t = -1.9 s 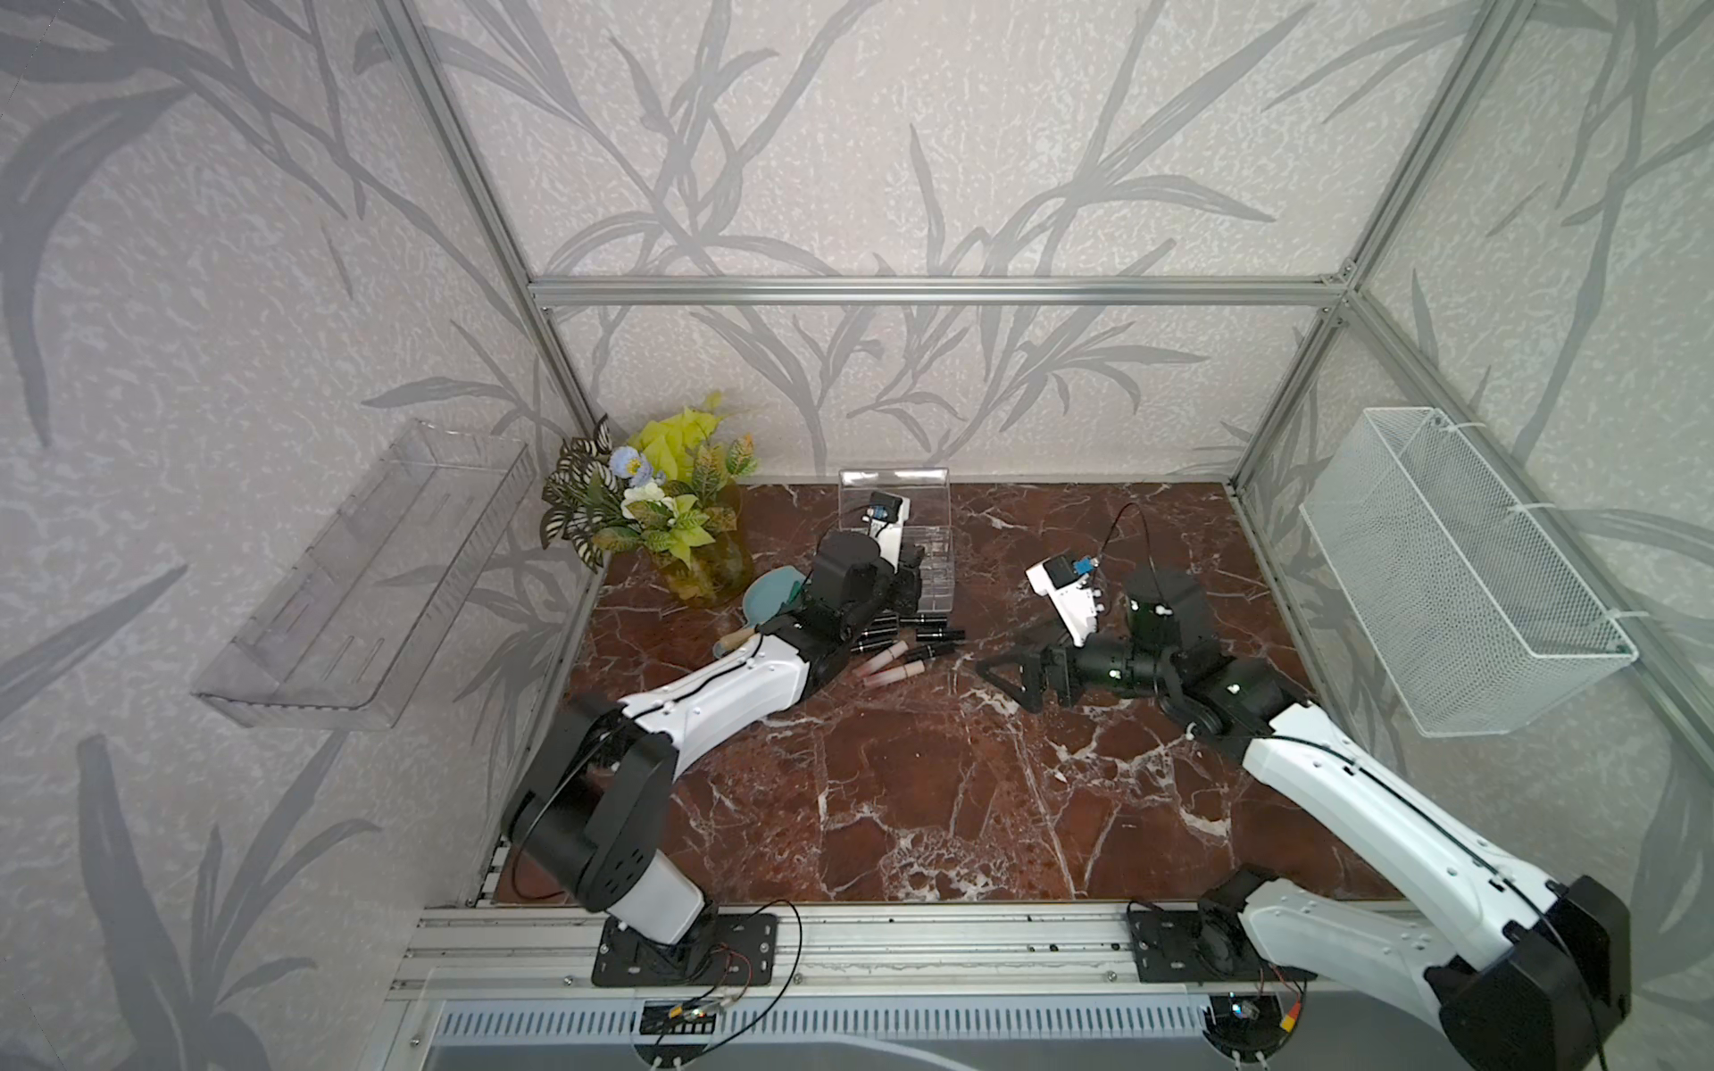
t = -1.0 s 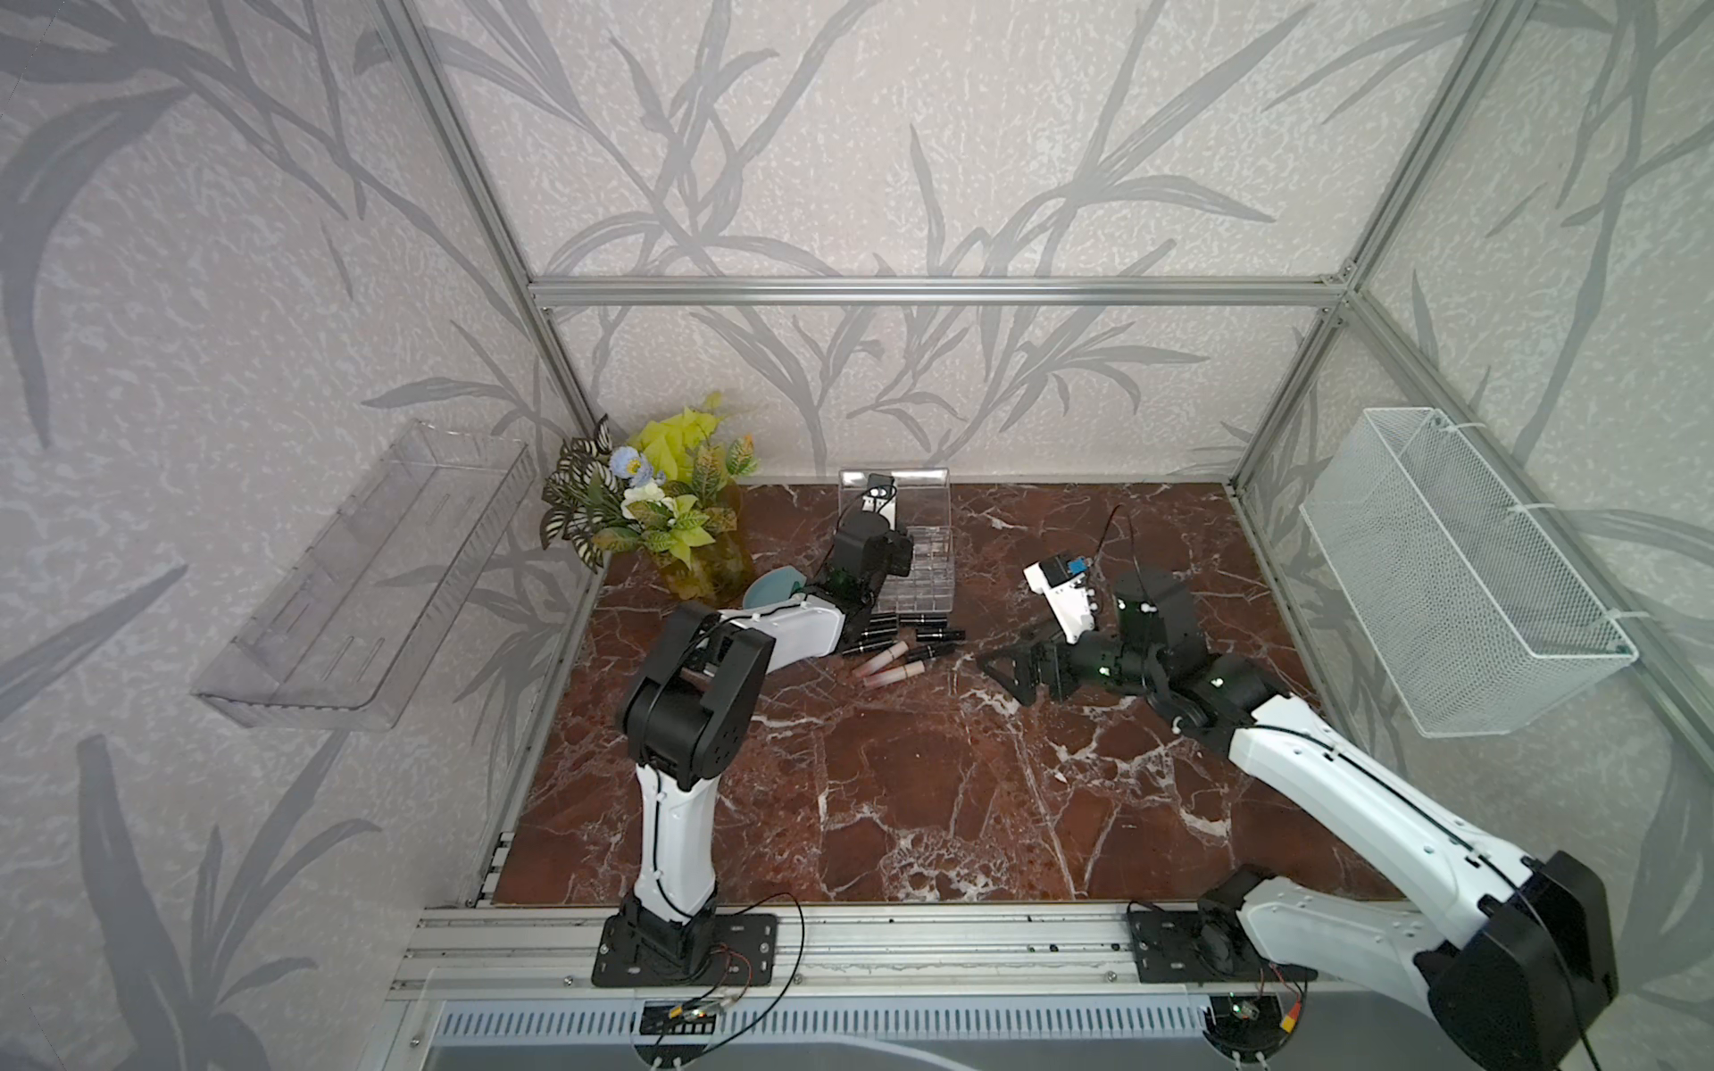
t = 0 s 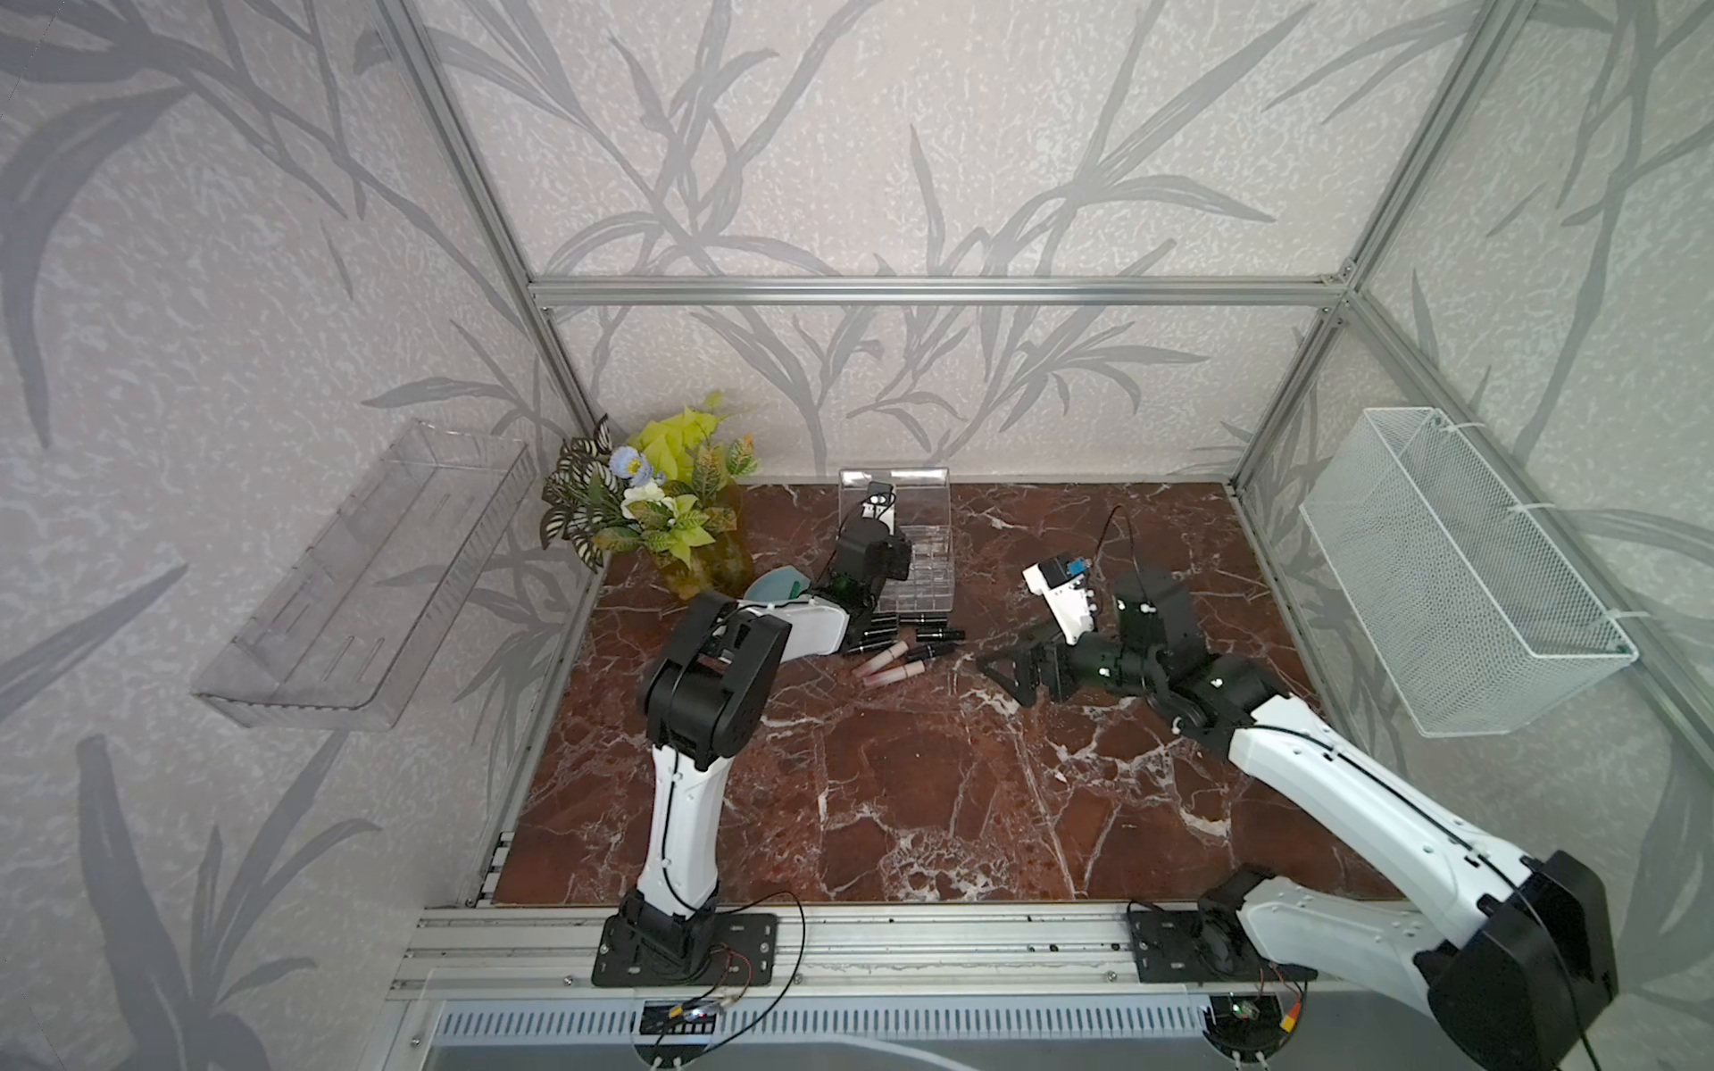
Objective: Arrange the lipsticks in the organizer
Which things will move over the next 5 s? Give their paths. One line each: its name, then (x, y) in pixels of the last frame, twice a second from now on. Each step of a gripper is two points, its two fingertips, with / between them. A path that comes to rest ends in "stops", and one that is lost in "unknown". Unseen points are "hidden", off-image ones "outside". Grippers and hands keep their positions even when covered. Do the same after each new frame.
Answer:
robot's left gripper: (885, 522)/(896, 524) (882, 521)/(895, 523) (872, 526)/(898, 530) (844, 556)/(874, 561) (814, 588)/(844, 591) stops
robot's right gripper: (981, 661)/(1020, 635) (981, 661)/(1019, 635) (975, 672)/(1016, 648) (939, 659)/(977, 633) (925, 639)/(950, 619) (917, 656)/(940, 636) (916, 660)/(939, 640) (925, 663)/(948, 643) (929, 668)/(951, 648) (926, 668)/(943, 653) (931, 665)/(939, 658)

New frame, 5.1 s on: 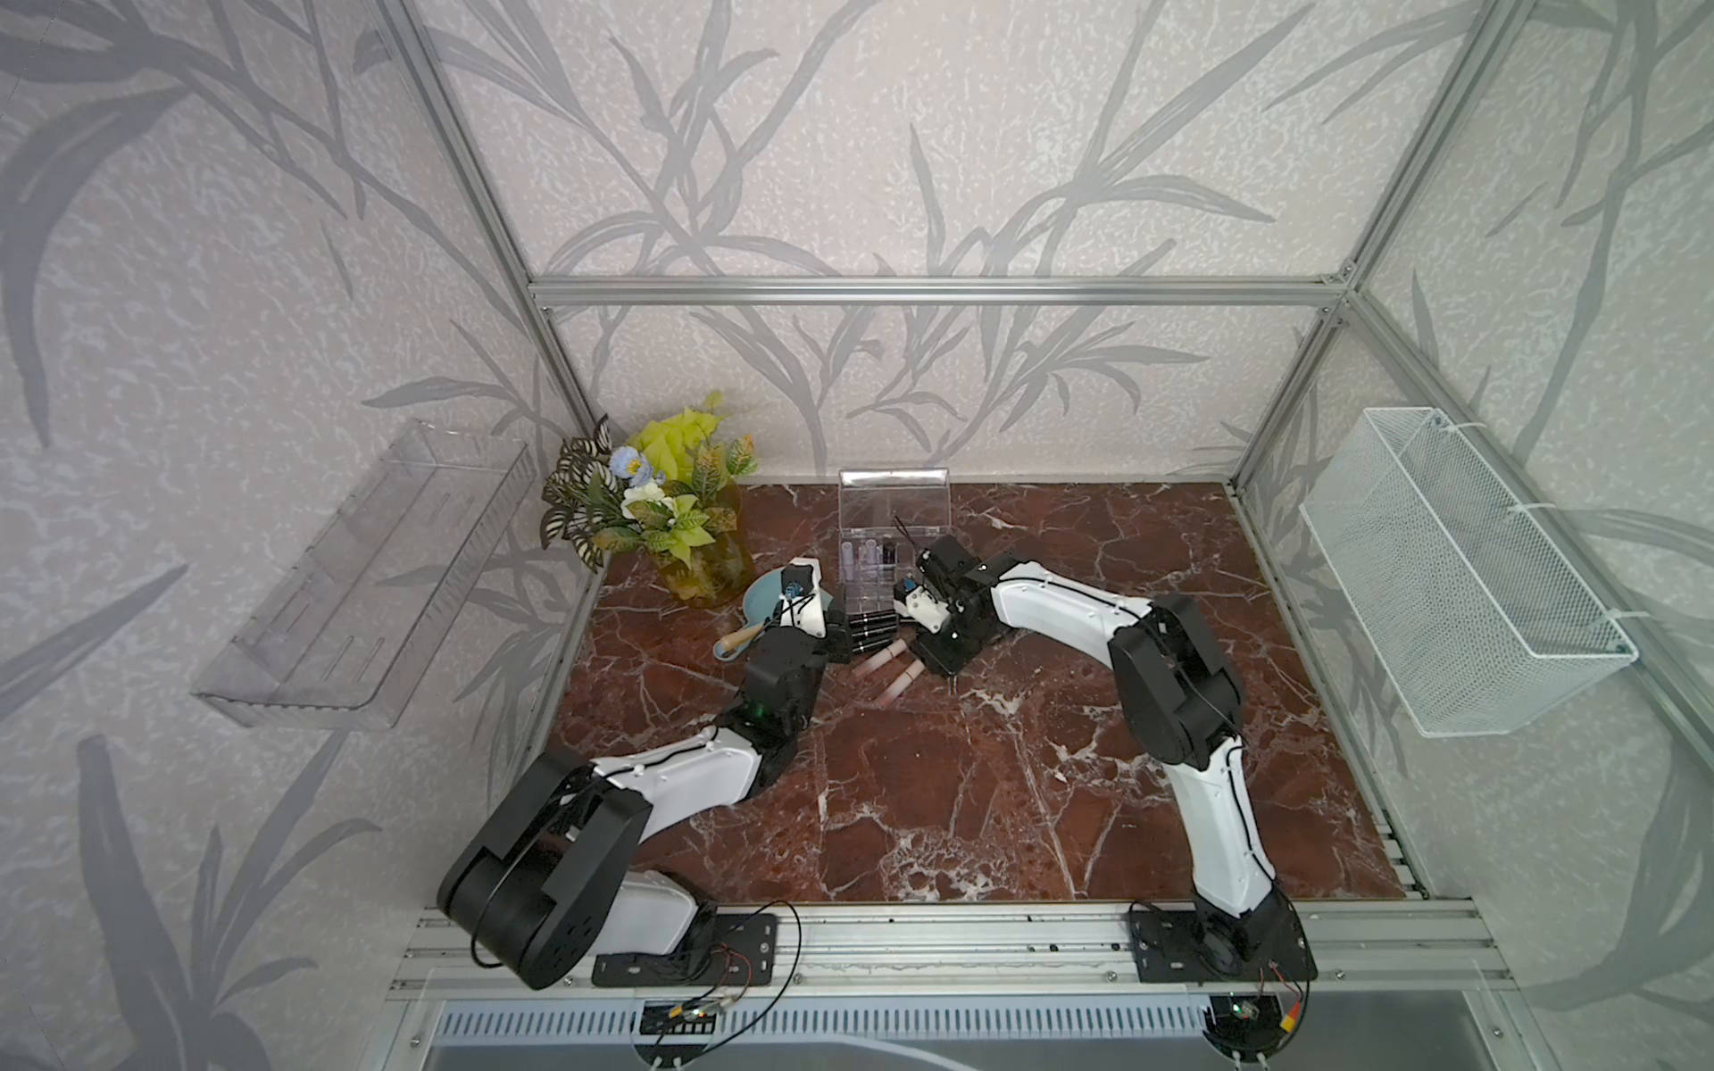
black lipstick: hidden (945, 640) (947, 642) (949, 645) (950, 647) (952, 642) (945, 599) (929, 538) hidden hidden hidden
robot's left gripper: (813, 585)/(843, 587) (818, 580)/(859, 586) (840, 557)/(884, 569) (905, 591)/(919, 603) (942, 616)/(947, 624) (947, 624)/(950, 629) (917, 559)/(927, 563) (915, 507)/(928, 510) (909, 507)/(921, 510) (905, 523)/(917, 527) (903, 527)/(914, 530)
robot's right gripper: (932, 665)/(940, 658) (947, 664)/(955, 658) (969, 640)/(977, 634) (965, 660)/(968, 654) (959, 663)/(961, 658) (959, 664)/(962, 659) (992, 641)/(1018, 618) (998, 633)/(1032, 612) stops

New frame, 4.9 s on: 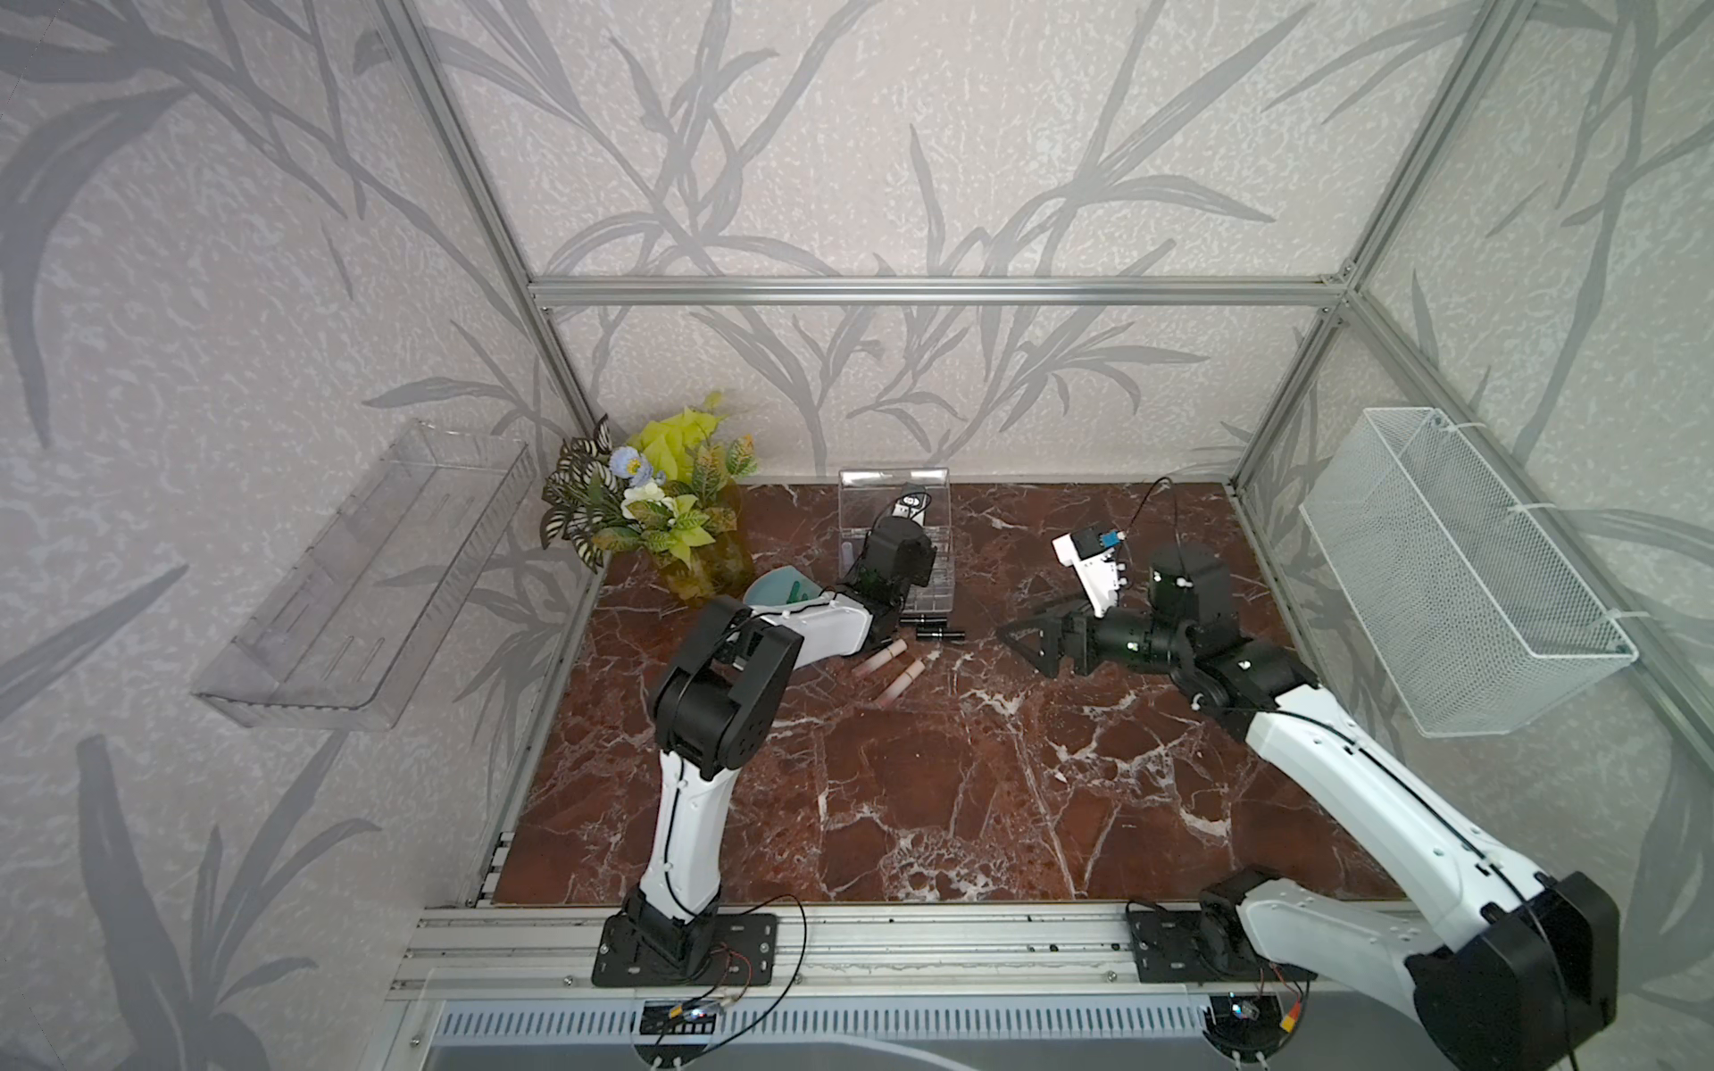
robot's left gripper: (904, 526)/(915, 529) (895, 523)/(917, 529) (880, 525)/(909, 531) (846, 551)/(875, 554) (848, 547)/(876, 550) (847, 546)/(875, 549) (846, 545)/(874, 548) (846, 544)/(874, 547) (844, 542)/(872, 545) (837, 537)/(875, 542) (872, 520)/(904, 533)
robot's right gripper: (1001, 631)/(1033, 610) (994, 636)/(1026, 616) (973, 640)/(1012, 623) (950, 629)/(982, 612) (930, 628)/(962, 608) (930, 645)/(960, 625) (930, 657)/(956, 638) (936, 655)/(953, 642) (942, 653)/(951, 645) (965, 669)/(974, 662) (974, 650)/(982, 643)

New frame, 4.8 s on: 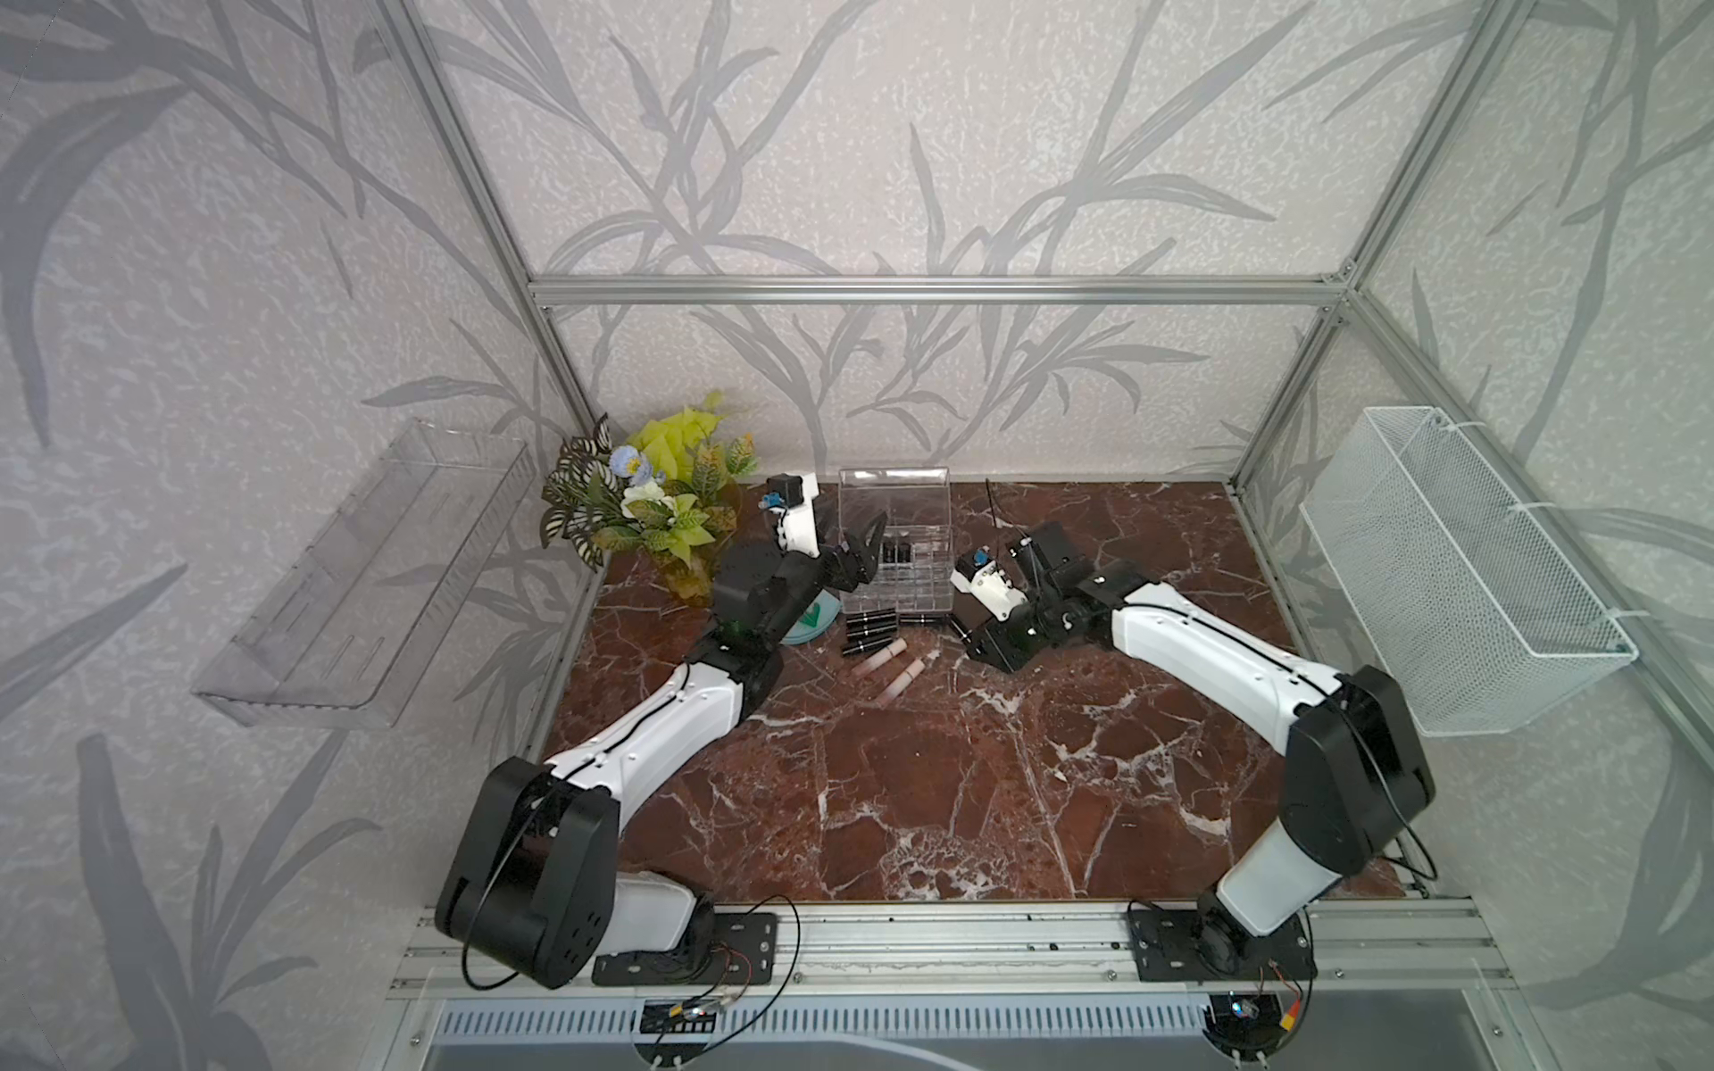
black lipstick: (964, 635) (958, 623) (954, 612) (956, 608) (945, 592) (927, 568) hidden hidden hidden hidden (924, 552)
robot's left gripper: (837, 507)/(884, 516) (914, 542)/(932, 559) (942, 573)/(949, 587) (957, 591)/(959, 598) (952, 583)/(957, 589) (921, 549)/(932, 554) (913, 526)/(925, 531) (917, 525)/(929, 530) (918, 531)/(931, 537) (910, 529)/(938, 541) (832, 545)/(869, 550)
robot's right gripper: (970, 653)/(978, 646) (971, 644)/(979, 636) (965, 639)/(972, 631) (965, 632)/(972, 624) (952, 637)/(987, 599) (962, 621)/(1009, 590) (960, 627)/(1007, 598) (961, 627)/(1008, 599) (961, 627)/(1008, 598) (962, 633)/(1010, 604) (955, 649)/(1003, 621)

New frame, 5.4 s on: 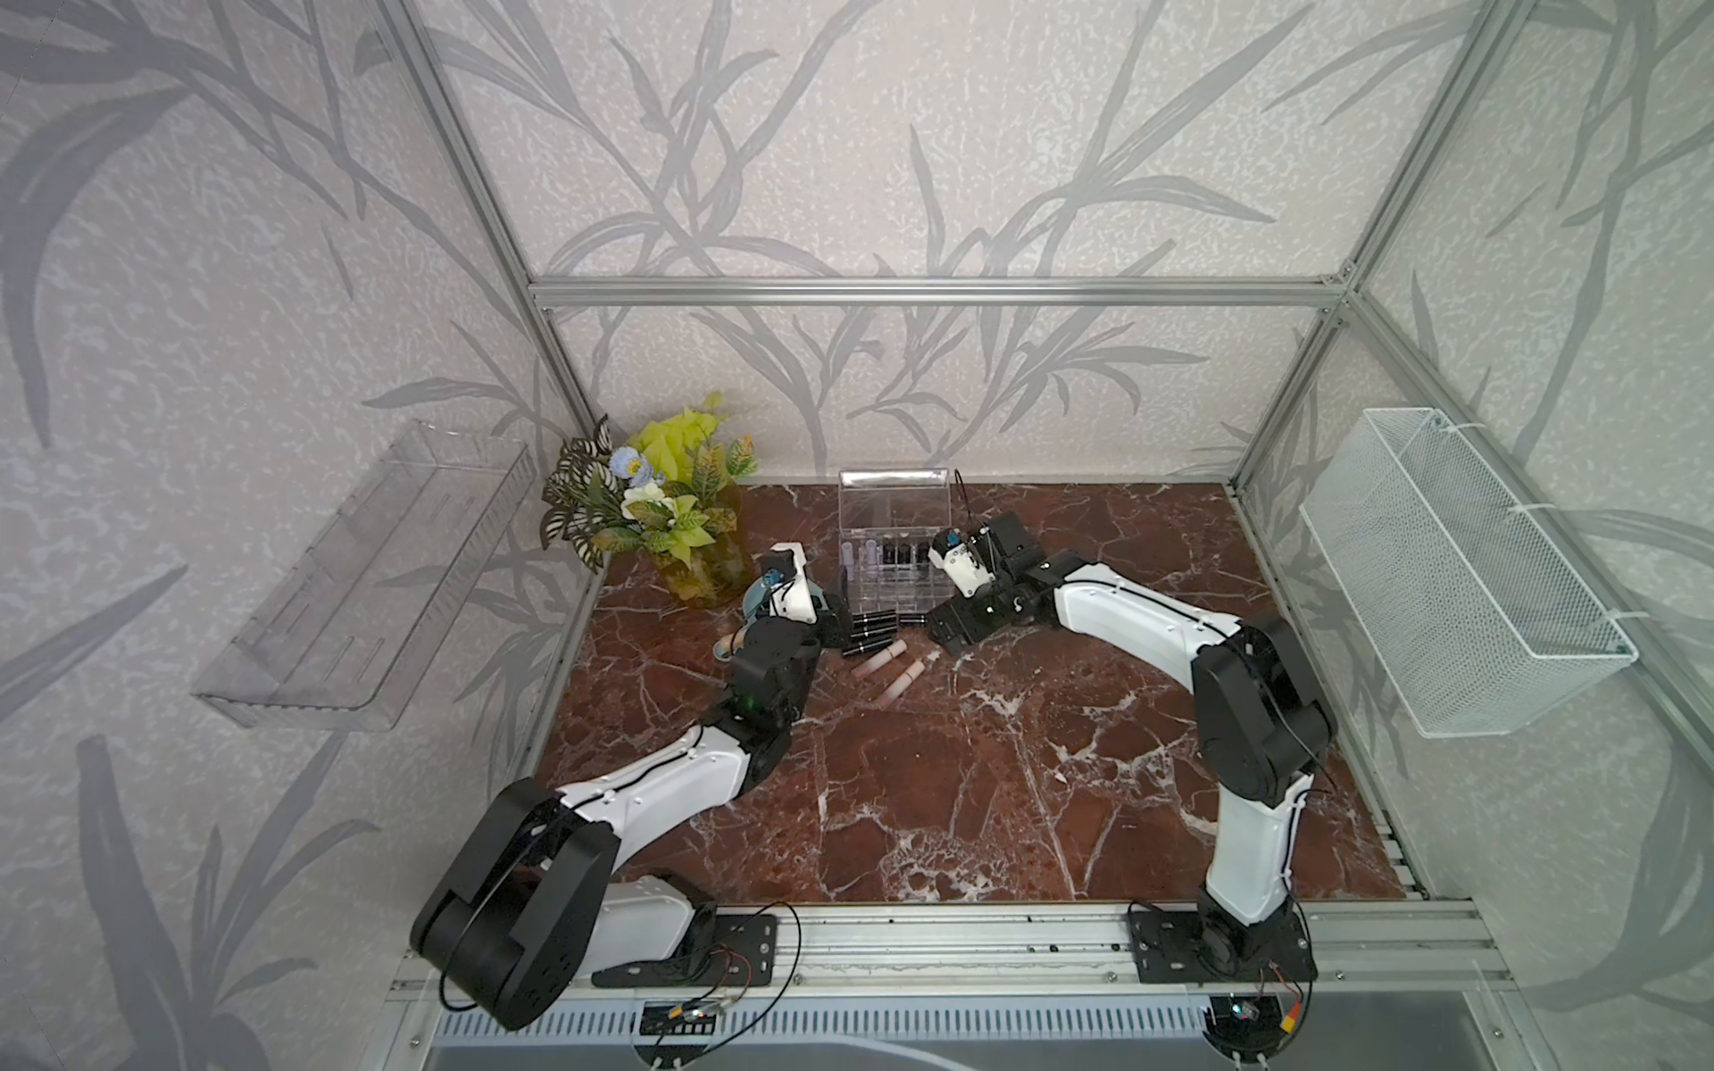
robot's left gripper: (807, 569)/(843, 569) (803, 569)/(839, 568) (800, 569)/(836, 568) (800, 569)/(836, 567) (798, 568)/(834, 567) (798, 568)/(833, 567) (798, 569)/(833, 568) (797, 567)/(832, 566) (797, 567)/(832, 566) (797, 566)/(832, 565) (840, 541)/(881, 548)
robot's right gripper: (927, 631)/(972, 602) (905, 642)/(947, 612) (896, 640)/(937, 610) (900, 637)/(940, 607) (899, 639)/(936, 613) (913, 627)/(949, 607) (910, 634)/(941, 617) (915, 632)/(938, 617) (913, 633)/(930, 621) (924, 639)/(933, 633) (964, 658)/(974, 652)

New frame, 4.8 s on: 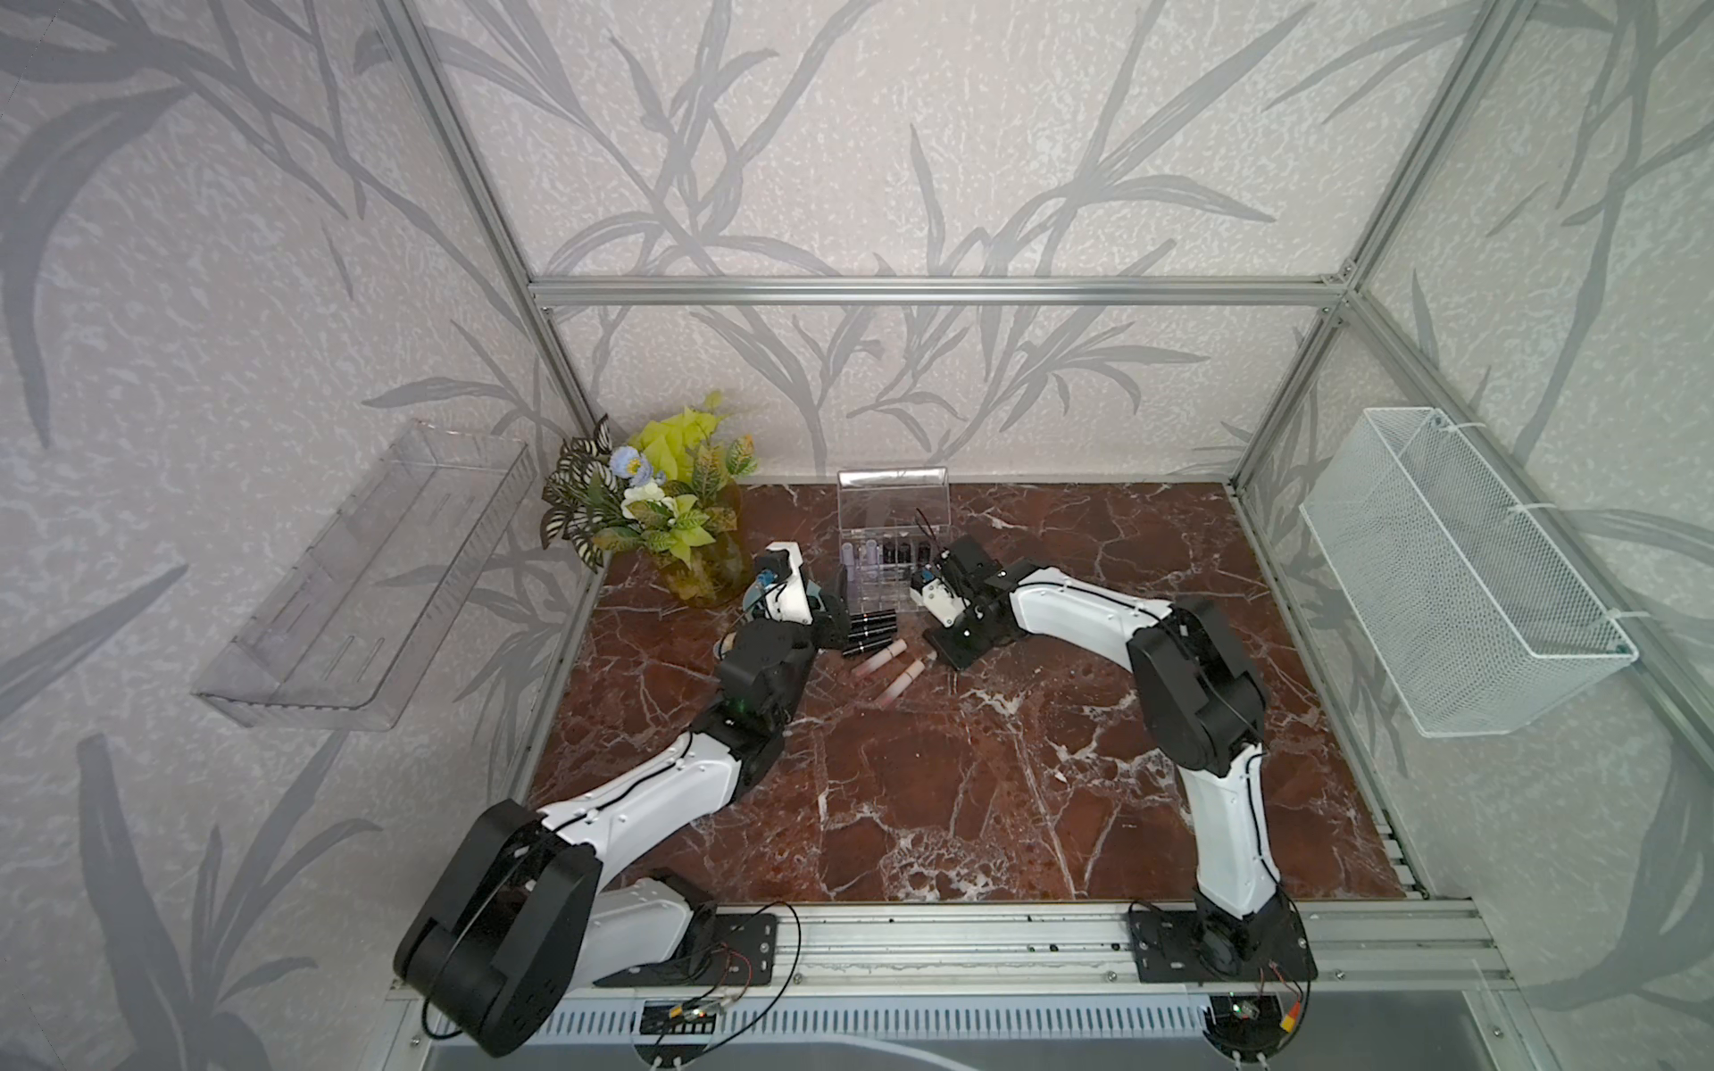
black lipstick: (940, 643) (955, 629) (958, 622) (956, 621) (951, 621) (950, 614) (948, 578) (945, 557) hidden hidden hidden
robot's left gripper: (809, 566)/(843, 567) (902, 552)/(933, 567) (940, 596)/(954, 610) (946, 608)/(955, 616) (947, 608)/(956, 617) (950, 608)/(954, 613) (943, 550)/(953, 555) (947, 522)/(958, 527) stops
robot's right gripper: (942, 655)/(951, 648) (969, 640)/(978, 635) (959, 637)/(965, 632) (956, 638)/(961, 632) (952, 643)/(957, 637) (947, 650)/(961, 636) (990, 615)/(1017, 605) (997, 605)/(1024, 597) stops

